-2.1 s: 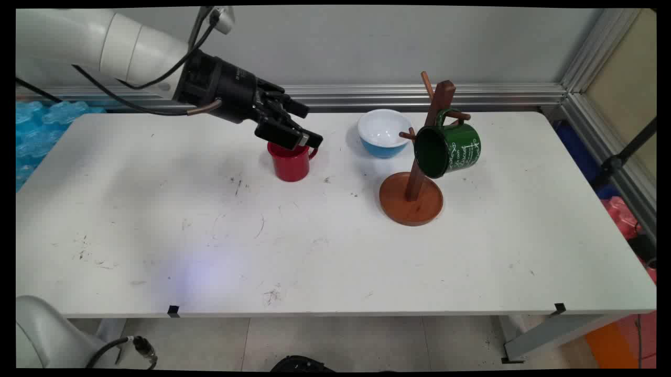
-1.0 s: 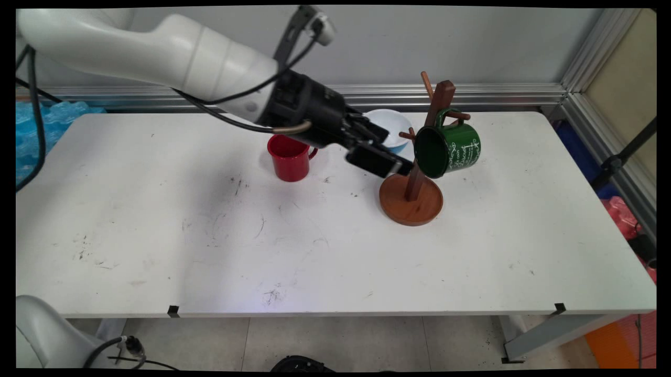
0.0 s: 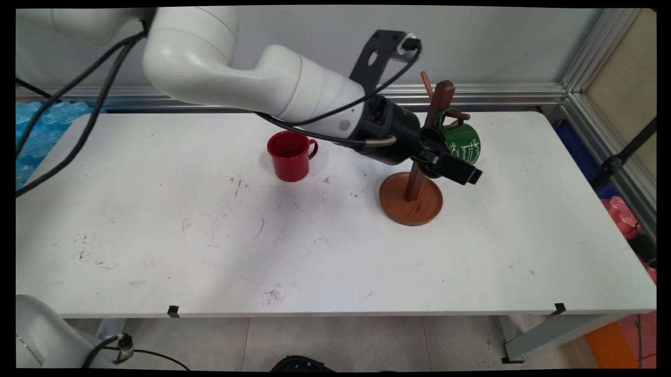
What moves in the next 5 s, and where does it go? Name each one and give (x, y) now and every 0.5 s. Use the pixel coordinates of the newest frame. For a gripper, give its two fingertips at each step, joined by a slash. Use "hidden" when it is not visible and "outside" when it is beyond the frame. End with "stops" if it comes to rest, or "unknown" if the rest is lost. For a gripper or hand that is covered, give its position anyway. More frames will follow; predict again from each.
green mug: (448, 147) (448, 147) (450, 147) (467, 153) (464, 150) (460, 145) (458, 141) (458, 144) (462, 153) (456, 159) (427, 163)
robot gripper: (479, 177)/(446, 149) (490, 179)/(456, 151) (493, 176)/(463, 151) (482, 170)/(472, 159) (479, 167)/(471, 159) (476, 162)/(467, 153) (474, 156)/(465, 149) (474, 160)/(466, 153) (478, 170)/(470, 162) (470, 179)/(462, 170) (437, 183)/(432, 174)

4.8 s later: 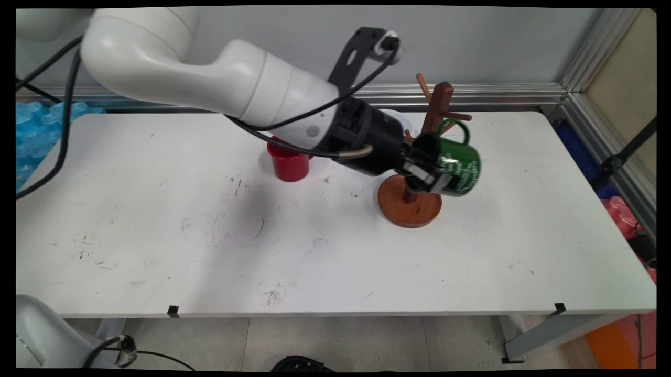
green mug: (445, 162) (401, 163) (355, 164) (317, 166) (297, 175) (287, 187) (279, 198) (274, 209) (269, 221) stops
robot gripper: (456, 183)/(450, 174) (409, 184)/(405, 174) (361, 184)/(359, 174) (319, 187)/(318, 177) (295, 196)/(296, 185) (282, 207)/(284, 196) (273, 218)/(275, 207) (267, 228)/(269, 218) (263, 239)/(265, 229) stops

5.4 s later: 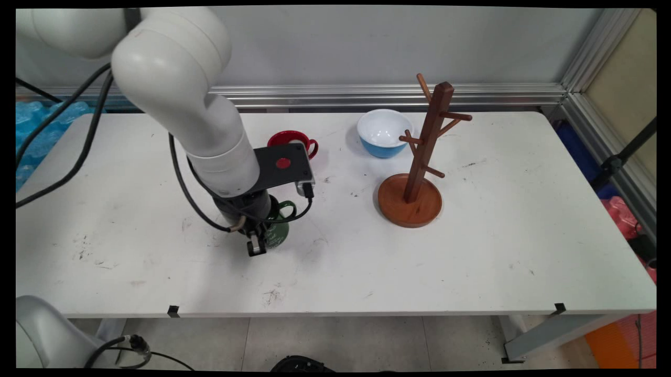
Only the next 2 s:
green mug: (267, 223) (272, 222) (276, 220) (278, 219) (283, 220)
robot gripper: (265, 242)/(266, 231) (271, 241)/(271, 230) (276, 239)/(276, 229) (279, 239)/(278, 228) (284, 244)/(280, 220)

